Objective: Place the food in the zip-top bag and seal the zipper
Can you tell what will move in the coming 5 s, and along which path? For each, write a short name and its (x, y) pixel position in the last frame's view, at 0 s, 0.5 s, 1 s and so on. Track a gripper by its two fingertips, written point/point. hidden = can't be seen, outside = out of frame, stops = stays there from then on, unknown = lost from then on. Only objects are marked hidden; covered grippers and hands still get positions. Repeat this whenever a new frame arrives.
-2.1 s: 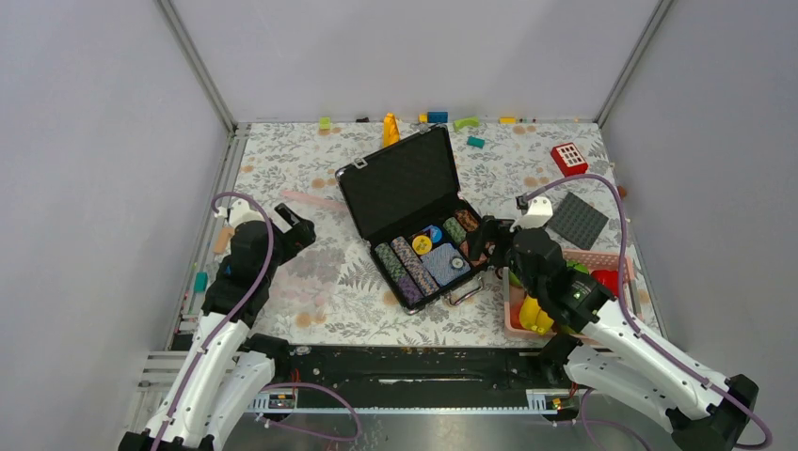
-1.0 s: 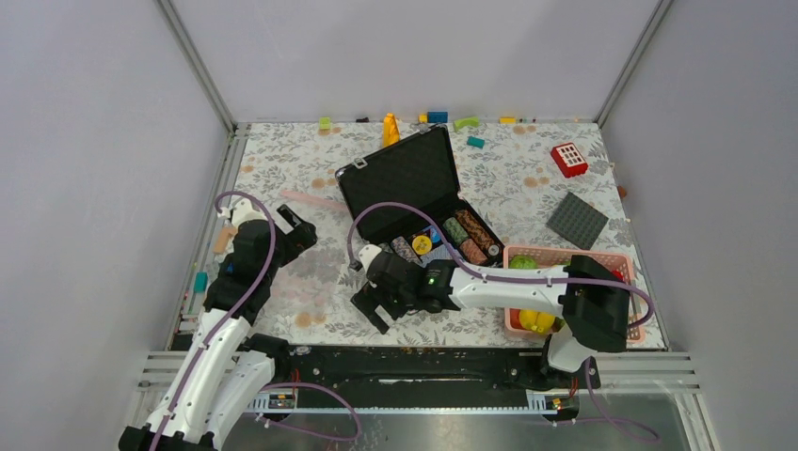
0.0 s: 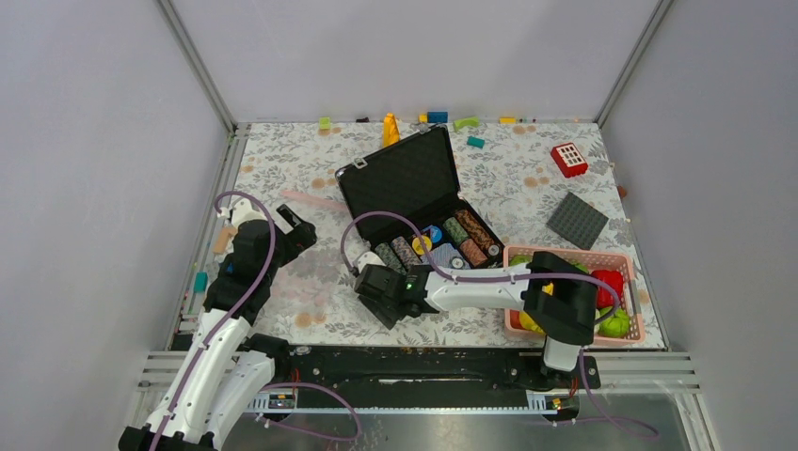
black poker chip case: (418, 217) (418, 217) (432, 195) (461, 159) (474, 143) (479, 138) stops
pink plastic basket: (574, 298) (574, 298) (574, 298) (574, 298) (574, 298) (574, 298) (574, 298) (571, 292) (564, 280) (556, 261) (551, 250)
yellow banana bunch: (544, 300) (544, 300) (544, 300) (544, 300) (544, 300) (544, 300) (544, 300) (541, 295) (537, 285) (529, 266) (525, 254)
dark grey studded baseplate: (577, 221) (577, 221) (577, 221) (577, 221) (577, 221) (577, 221) (577, 221) (577, 219) (576, 216) (571, 203) (567, 193)
red bell pepper: (606, 288) (606, 288) (606, 288) (606, 288) (606, 288) hidden hidden hidden hidden (587, 250) (581, 239)
pale green cabbage: (579, 316) (579, 316) (579, 316) (579, 316) (579, 316) (579, 316) (579, 316) (576, 311) (570, 298) (562, 279) (558, 267)
bumpy green fruit: (522, 269) hidden (522, 269) (522, 269) (522, 269) (522, 269) (522, 269) (520, 266) (515, 259) (508, 245) (504, 235)
orange-red peach: (525, 314) (525, 314) (525, 314) (525, 314) (525, 314) (525, 314) (525, 314) (523, 310) (520, 301) (515, 284) (512, 273)
robot's right gripper: (388, 315)/(403, 298) (400, 298)/(402, 296) (410, 275)/(412, 273) (452, 234)/(454, 232) (460, 211)/(462, 210) (445, 198)/(464, 194) (459, 198)/(496, 198) (486, 266)/(512, 268) (498, 264)/(502, 264) (484, 238)/(488, 237) (471, 226)/(504, 224)

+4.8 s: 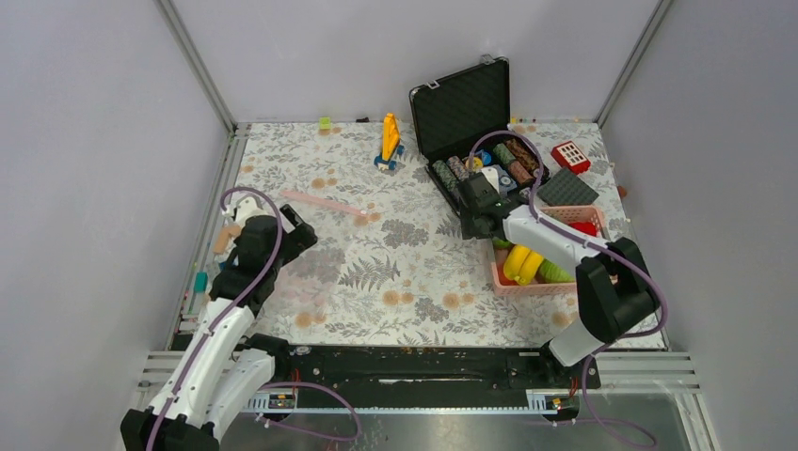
clear zip-top bag with pink zipper: (314, 253) (314, 253) (314, 253) (317, 253) (335, 249) (395, 233) (398, 232) (398, 232) (395, 231) (395, 230) (404, 223)
robot's left gripper: (280, 248)/(310, 228) (302, 244)/(332, 225) (333, 235)/(368, 233) (329, 245)/(347, 248) (355, 241)/(356, 241) (405, 268)/(406, 268) stops
robot's right gripper: (472, 231)/(496, 229) (477, 232)/(513, 236) (479, 241)/(513, 246) (482, 240)/(516, 245) (478, 243)/(512, 247) (471, 244)/(501, 251) (456, 240)/(484, 251) (455, 225)/(482, 238) (447, 221)/(475, 235) (447, 218)/(474, 231) (436, 234)/(437, 235)

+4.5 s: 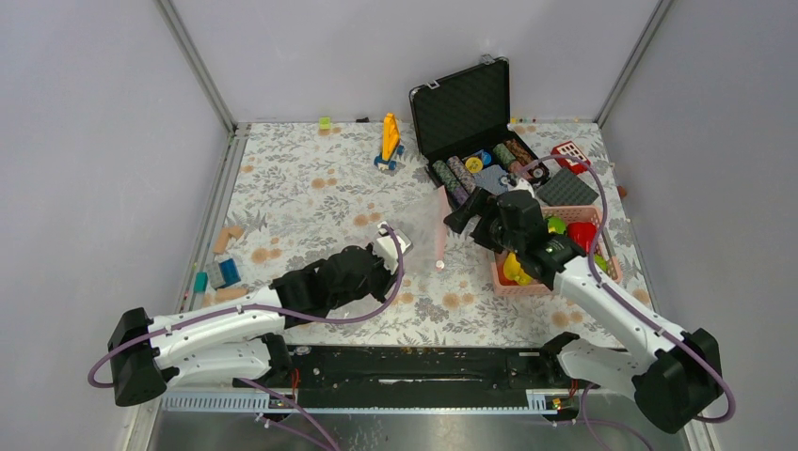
clear zip-top bag with pink zipper: (395, 230) (405, 223) (414, 215) (414, 223) (411, 228) (410, 228) (409, 229) (406, 229) (404, 229) (398, 231) (383, 235)
robot's left gripper: (403, 272)/(403, 272) (401, 270)/(403, 273) (379, 245)/(411, 269) (372, 212)/(411, 224) (390, 208)/(431, 214) (390, 207)/(431, 209) (379, 212)/(421, 212) (386, 210)/(428, 208) (393, 213)/(428, 211) (413, 228)/(420, 228) (362, 219)/(362, 219)
robot's right gripper: (445, 219)/(472, 232) (435, 234)/(435, 234) (438, 217)/(438, 217) (429, 216)/(429, 216) (428, 217)/(428, 217) (425, 220)/(425, 220) (429, 217)/(429, 217) (424, 224)/(424, 224) (431, 215)/(431, 215) (437, 213)/(437, 213) (436, 224)/(436, 224)

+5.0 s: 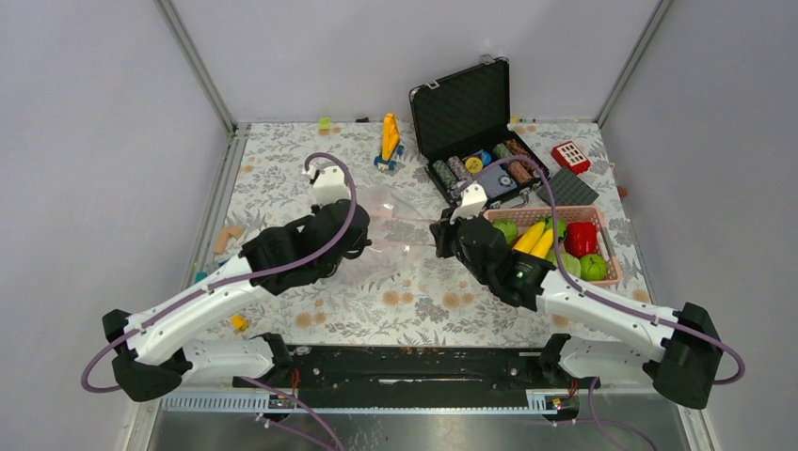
clear zip-top bag with pink zipper: (382, 235) (375, 240) (369, 244) (365, 247) (368, 248) (370, 252) (370, 252) (372, 252) (375, 254) stops
yellow banana bunch: (527, 253) (527, 253) (527, 253) (527, 253) (527, 253) (527, 253) (530, 253) (502, 249) (462, 252) (436, 262) (423, 256)
robot's left gripper: (360, 220)/(360, 220) (354, 231)/(355, 231) (365, 232)/(366, 232) (369, 233)/(370, 233) (376, 234)/(376, 234) (379, 240)/(379, 240) (379, 239)/(380, 239) (384, 239)/(384, 240) (388, 238)/(388, 238) (392, 240)/(393, 240) (397, 250)/(397, 250)
robot's right gripper: (433, 225)/(433, 225) (412, 240)/(433, 235) (440, 224)/(474, 222) (510, 244)/(547, 257) (513, 251)/(548, 268) (511, 243)/(543, 262) (519, 246)/(544, 262) (484, 241)/(509, 246) (426, 266)/(439, 258) (408, 275)/(422, 273) (399, 254)/(416, 261)

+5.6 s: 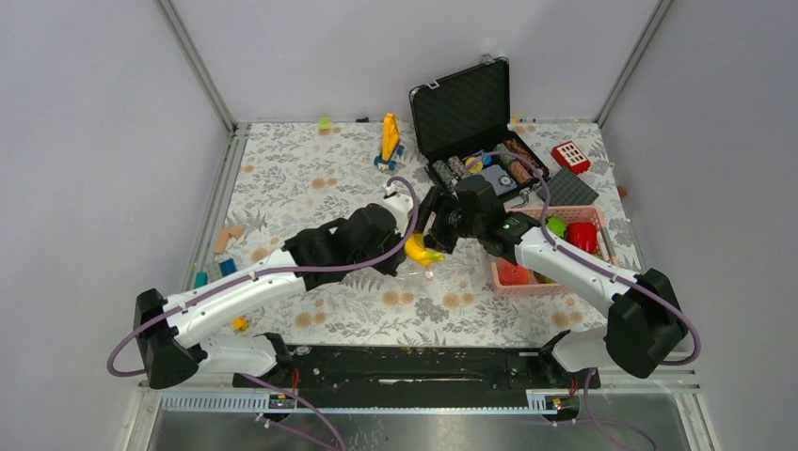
clear zip-top bag with pink zipper: (387, 244) (390, 243) (393, 238) (394, 236) (396, 234) (390, 231) (363, 227) (368, 237) (380, 241) stops
yellow banana bunch: (421, 243) (424, 239) (423, 237) (414, 237) (406, 237) (389, 236) (348, 237) (335, 256) (345, 258) stops
robot's left gripper: (405, 257)/(405, 258) (412, 253)/(412, 253) (407, 239)/(407, 239) (403, 237)/(403, 237) (401, 236)/(402, 236) (355, 221)/(356, 221) (323, 213)/(324, 213) (348, 218)/(349, 218) (370, 223)/(371, 223) (377, 225)/(378, 225) (377, 228)/(378, 228)
robot's right gripper: (400, 227)/(418, 241) (409, 223)/(433, 234) (413, 220)/(447, 230) (430, 216)/(464, 221) (434, 244)/(459, 245) (403, 214)/(403, 214) (388, 220)/(388, 220) (415, 235)/(433, 230) (481, 231)/(518, 237) (510, 244)/(546, 256) (511, 238)/(544, 251)

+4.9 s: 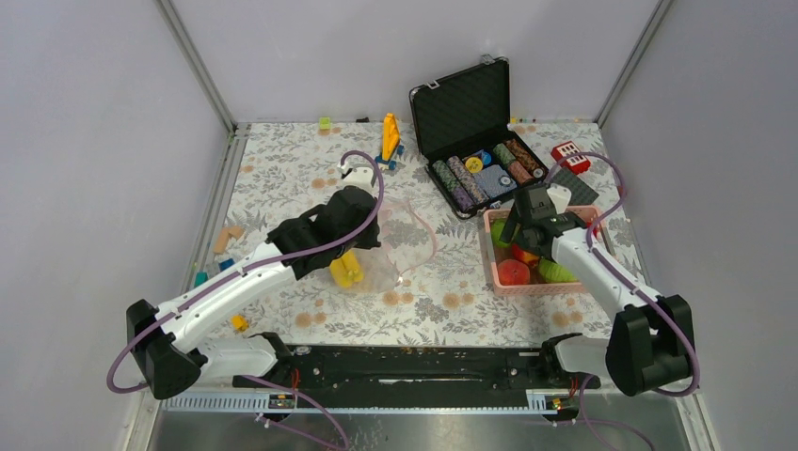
red apple: (525, 249) (525, 249) (525, 249) (528, 248) (527, 243) (519, 236) (474, 234) (426, 236) (398, 249) (396, 254) (358, 248)
robot's right gripper: (512, 239)/(546, 252) (512, 239)/(543, 252) (515, 243)/(541, 254) (521, 240)/(547, 254) (523, 232)/(548, 245) (515, 230)/(540, 241) (477, 225)/(497, 228) (424, 231)/(440, 223) (393, 253)/(410, 241) (391, 258)/(411, 246) (386, 260)/(411, 243)

